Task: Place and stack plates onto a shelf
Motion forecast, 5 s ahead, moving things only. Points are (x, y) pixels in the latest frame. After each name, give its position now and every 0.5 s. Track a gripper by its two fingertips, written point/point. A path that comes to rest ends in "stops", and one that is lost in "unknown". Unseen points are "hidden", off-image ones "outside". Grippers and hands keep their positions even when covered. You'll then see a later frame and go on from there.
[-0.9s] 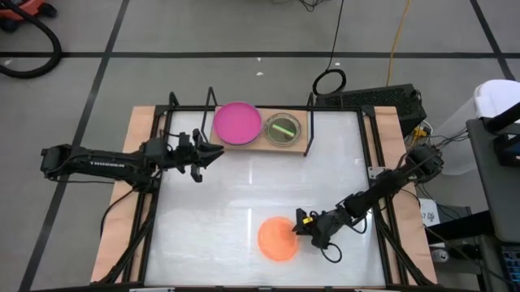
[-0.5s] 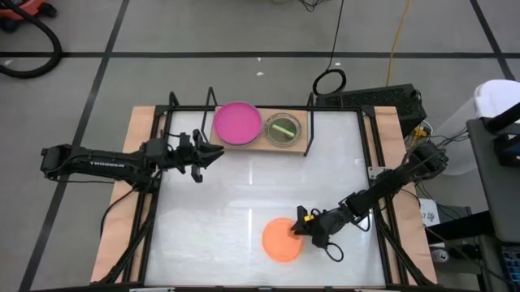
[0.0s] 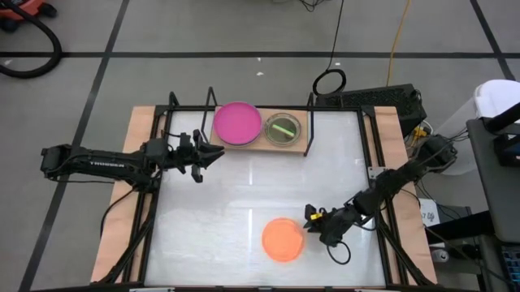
translucent orange plate: (283, 239) (282, 239) (280, 199) (278, 158) (278, 126) (281, 126) stops
robot's left gripper: (225, 148)/(225, 153) (225, 149)/(225, 153) (225, 149)/(225, 153) (225, 149)/(225, 154) (225, 149)/(225, 154) (225, 149)/(225, 154) (225, 150)/(225, 154) (225, 150)/(225, 154) (214, 146)/(214, 152) (184, 135)/(185, 140) (187, 139)/(188, 144)
robot's right gripper: (307, 230)/(303, 227) (301, 237)/(297, 234) (297, 233)/(296, 232) (282, 205)/(282, 205) (277, 140)/(277, 140) (282, 137)/(282, 137) (282, 140)/(282, 140) (280, 142)/(281, 135) (291, 138)/(292, 132) (324, 144)/(324, 144) (328, 149)/(328, 149)

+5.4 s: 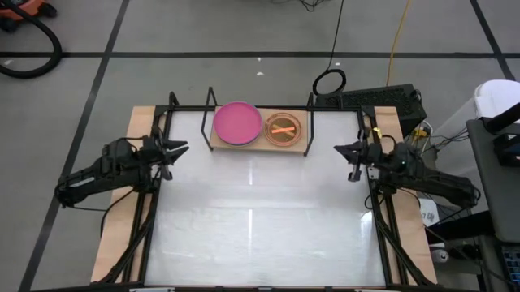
robot's left gripper: (189, 143)/(190, 148) (197, 148)/(198, 153) stops

